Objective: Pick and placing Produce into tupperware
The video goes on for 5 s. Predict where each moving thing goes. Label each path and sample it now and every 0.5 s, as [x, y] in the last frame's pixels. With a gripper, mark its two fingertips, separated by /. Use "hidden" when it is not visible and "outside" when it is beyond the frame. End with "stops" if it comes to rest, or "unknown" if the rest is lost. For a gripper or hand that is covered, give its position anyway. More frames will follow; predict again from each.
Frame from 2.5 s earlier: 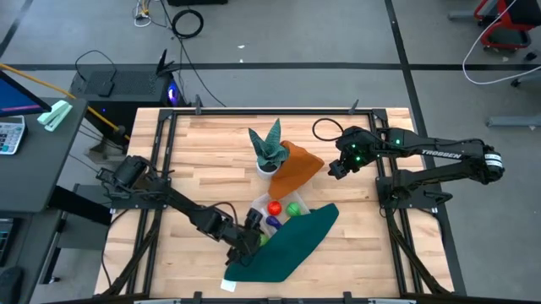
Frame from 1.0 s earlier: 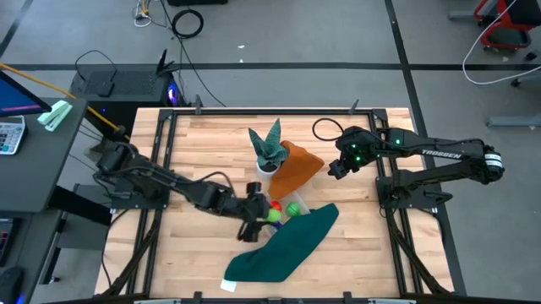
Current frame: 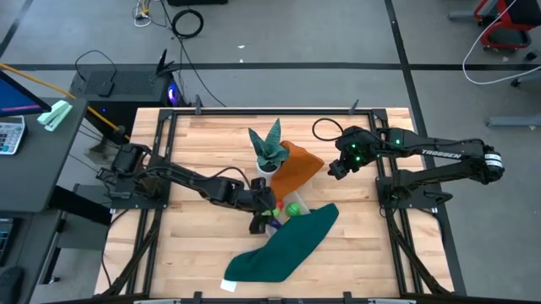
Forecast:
robot's left gripper: [274, 202]/[274, 217] [279, 202]/[281, 216] [298, 174]/[302, 187] [274, 126]/[281, 135] [234, 78]/[242, 83] [236, 80]/[240, 81] [238, 99]/[241, 100] [240, 102]/[243, 103] stops
robot's right gripper: [329, 174]/[335, 170] [329, 173]/[336, 169] [342, 167]/[348, 162] [343, 166]/[349, 160] [335, 162]/[340, 156] [330, 152]/[337, 150] [333, 140]/[342, 141] [335, 131]/[343, 134] [327, 121]/[335, 122] [317, 119]/[323, 119] [314, 122]/[320, 122]

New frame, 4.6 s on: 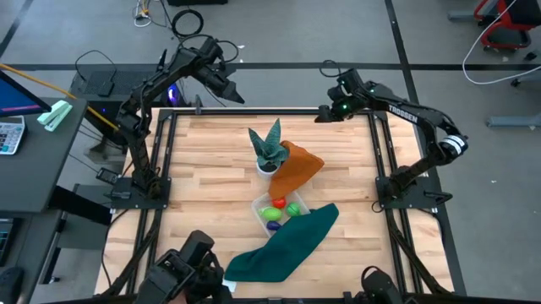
robot's right gripper: [315, 121]/[321, 121] [314, 122]/[320, 122] [302, 119]/[308, 122] [301, 128]/[307, 130] [294, 137]/[301, 139] [293, 142]/[301, 143] [290, 147]/[300, 145] [289, 156]/[298, 149] [291, 162]/[299, 152] [293, 156]/[297, 151] [300, 141]/[304, 137]

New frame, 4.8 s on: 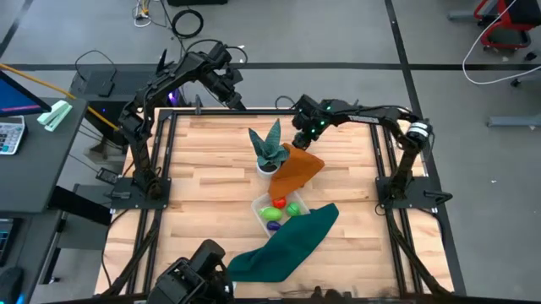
dark green toy vegetable: [298, 139] [312, 128] [325, 140] [324, 167] [306, 185] [288, 203] stops
robot's left gripper: [242, 107]/[245, 110] [242, 107]/[245, 110] [242, 107]/[245, 110] [244, 104]/[247, 108] [245, 103]/[248, 107] [245, 103]/[248, 107] [247, 100]/[248, 104] [231, 125]/[229, 132] [221, 154]/[219, 161] [230, 176]/[228, 182] [231, 183]/[229, 189]
robot's right gripper: [296, 147]/[300, 143] [306, 133]/[311, 129] [319, 145]/[322, 139] [325, 188]/[326, 180] [292, 220]/[293, 211] [279, 214]/[280, 205] [278, 213]/[279, 204] [278, 210]/[279, 201] stops

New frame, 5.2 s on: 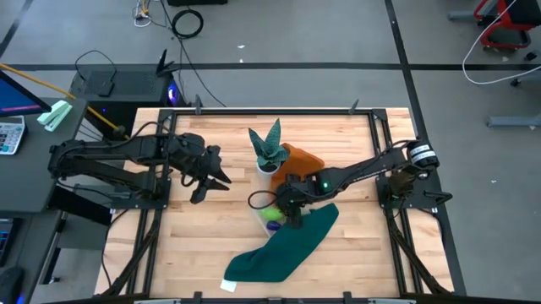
dark green toy vegetable: [287, 206] [283, 213] stops
robot's left gripper: [231, 183]/[229, 189] [231, 183]/[229, 189] [230, 183]/[229, 189] [230, 183]/[229, 189] [230, 183]/[229, 189] [230, 183]/[229, 189] [221, 169]/[221, 172] [204, 146]/[204, 147] [207, 148]/[207, 148] [209, 154]/[209, 154] [196, 150]/[196, 151]
robot's right gripper: [280, 210]/[280, 201] [280, 219]/[280, 210] [279, 222]/[279, 213] [281, 224]/[280, 215] [283, 224]/[282, 213] [287, 216]/[287, 205] [300, 191]/[301, 187] [306, 190]/[307, 188] stops

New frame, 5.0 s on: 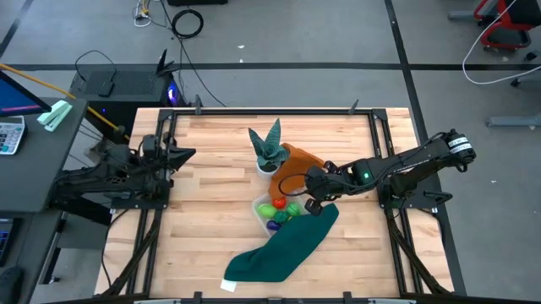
robot's left gripper: [196, 150]/[196, 151] [198, 151]/[198, 151] [204, 158]/[204, 158] [208, 162]/[208, 162] stops
robot's right gripper: [306, 191]/[307, 190] [306, 191]/[307, 190] [306, 191]/[307, 190] [309, 188]/[310, 187] [341, 159]/[341, 159] [339, 163]/[339, 163] [345, 170]/[345, 170] [342, 175]/[342, 175] [340, 176]/[340, 176] stops

